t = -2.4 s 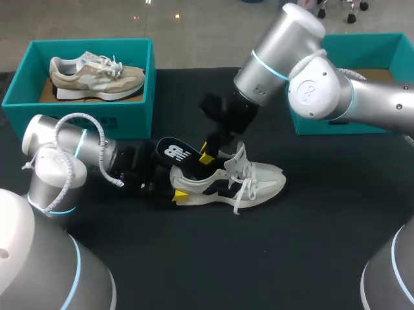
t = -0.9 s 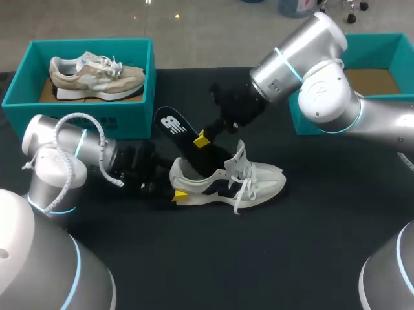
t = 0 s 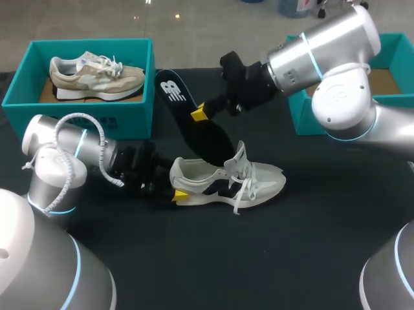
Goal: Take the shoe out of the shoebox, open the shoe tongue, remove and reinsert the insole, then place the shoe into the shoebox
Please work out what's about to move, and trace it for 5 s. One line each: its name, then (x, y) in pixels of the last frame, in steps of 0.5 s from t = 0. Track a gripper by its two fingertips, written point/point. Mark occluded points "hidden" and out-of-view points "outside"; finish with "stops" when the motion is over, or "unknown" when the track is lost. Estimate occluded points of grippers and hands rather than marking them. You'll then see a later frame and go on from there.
black and blue insole: (195, 121) (195, 119) (197, 79) (197, 58) (204, 54) (235, 49) (265, 45) (268, 48) (287, 56) (302, 74) (300, 86)
right gripper: (193, 118)/(193, 114) (193, 115)/(193, 111) (195, 74)/(195, 72) (194, 50)/(195, 48) (201, 45)/(202, 43) (232, 37)/(232, 36) (262, 28)/(263, 28) (266, 30)/(266, 29) (285, 37)/(286, 37) (300, 60)/(300, 60) (299, 74)/(299, 75)

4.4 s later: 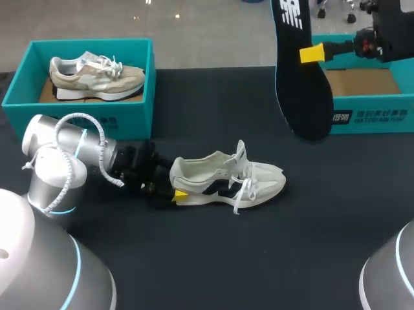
black and blue insole: (302, 71) (299, 86) stops
left gripper: (188, 195)/(189, 170) (188, 195)/(189, 170) (188, 195)/(189, 170) (187, 196)/(188, 169) (186, 197)/(188, 168) (184, 196)/(187, 167) (182, 195)/(186, 165) (180, 193)/(184, 164) (178, 188)/(184, 161) (177, 181)/(184, 156) (179, 182)/(185, 157)
right gripper: (300, 56)/(301, 56) (298, 74)/(299, 74) stops

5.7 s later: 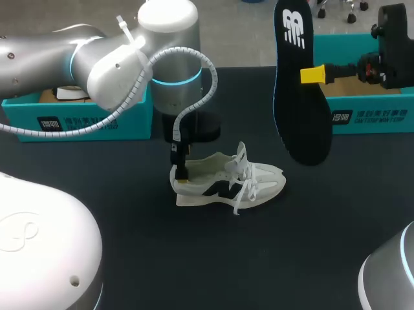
white sneaker: (227, 181) (227, 181) (227, 181) (227, 181) (227, 181) (226, 181) (223, 180) (219, 175) (216, 170) (216, 171) (219, 174)
left gripper: (183, 183)/(185, 158) (186, 181)/(188, 156) (202, 170)/(202, 146) (214, 165)/(215, 141) (219, 168)/(221, 149) (219, 169)/(222, 158) (219, 168)/(221, 163) (219, 162)/(223, 159) (220, 156)/(225, 156) (224, 157)/(229, 158) (230, 162)/(236, 163)

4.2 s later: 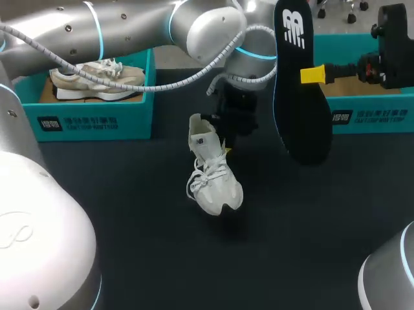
white sneaker: (214, 169) (217, 172) (221, 176) (221, 178) stops
black and blue insole: (301, 87) (301, 87) (301, 87) (301, 87) (301, 87) (301, 87) (301, 87) (301, 87) (304, 71) (306, 56) (305, 50)
left gripper: (221, 154)/(226, 154) (227, 159)/(232, 160) (233, 164)/(238, 166) (233, 166)/(238, 168) (231, 167)/(237, 169) (222, 157)/(249, 167) (213, 146)/(251, 150) (212, 144)/(251, 143) (214, 129)/(251, 119) (216, 119)/(249, 101) (219, 108)/(246, 85)
right gripper: (300, 76)/(301, 77) (300, 76)/(301, 77) (300, 76)/(301, 77) (300, 76)/(301, 77) (300, 76)/(301, 77) (300, 76)/(301, 77) (300, 76)/(301, 77) (300, 76)/(301, 77) (306, 54)/(307, 55) (310, 33)/(310, 36) (310, 29)/(310, 32)

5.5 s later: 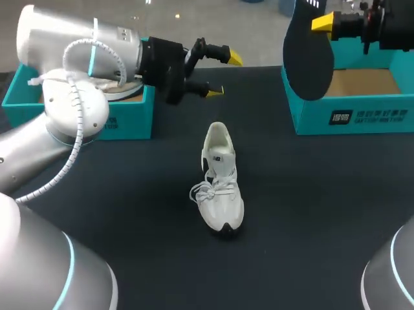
black and blue insole: (309, 43) (289, 47) (272, 54) (260, 59) (255, 60) (254, 60) (252, 61) stops
left gripper: (223, 93)/(243, 65) (232, 81)/(244, 51) (241, 75)/(245, 41) (247, 61)/(248, 44) (251, 54)/(252, 50) (254, 55)/(254, 52) (251, 57)/(252, 54) stops
right gripper: (312, 25)/(312, 28) (291, 30)/(291, 33) (272, 37)/(273, 40) (260, 41)/(261, 44) (255, 42)/(256, 45) (256, 33)/(257, 48) (274, 24)/(274, 56) (292, 21)/(291, 57) (295, 21)/(293, 57) (294, 26)/(294, 61) (307, 40)/(311, 76)

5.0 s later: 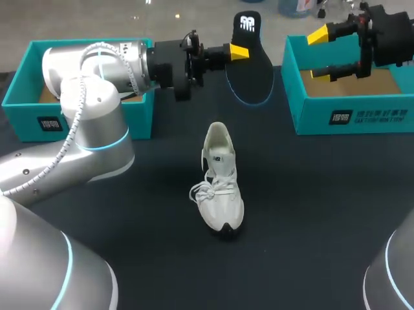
black and blue insole: (249, 61) (249, 61) (247, 52) (246, 42) (246, 34) (244, 33) (242, 37) (242, 42) (244, 51) (248, 65) (250, 72)
left gripper: (248, 57)/(249, 54) (248, 57)/(249, 54) (246, 49)/(246, 46) (246, 44)/(245, 41) (247, 41)/(246, 38) (246, 39)/(245, 37) (243, 40)/(243, 38) (243, 38)/(242, 39) (245, 43)/(244, 45) (248, 54)/(247, 57) (250, 61)/(249, 63)
right gripper: (307, 40)/(311, 76) (321, 39)/(321, 74) (320, 37)/(321, 72) (320, 36)/(322, 71) (320, 36)/(322, 71) (320, 36)/(322, 71) (320, 36)/(322, 71) (320, 36)/(322, 71) (320, 37)/(321, 71) stops

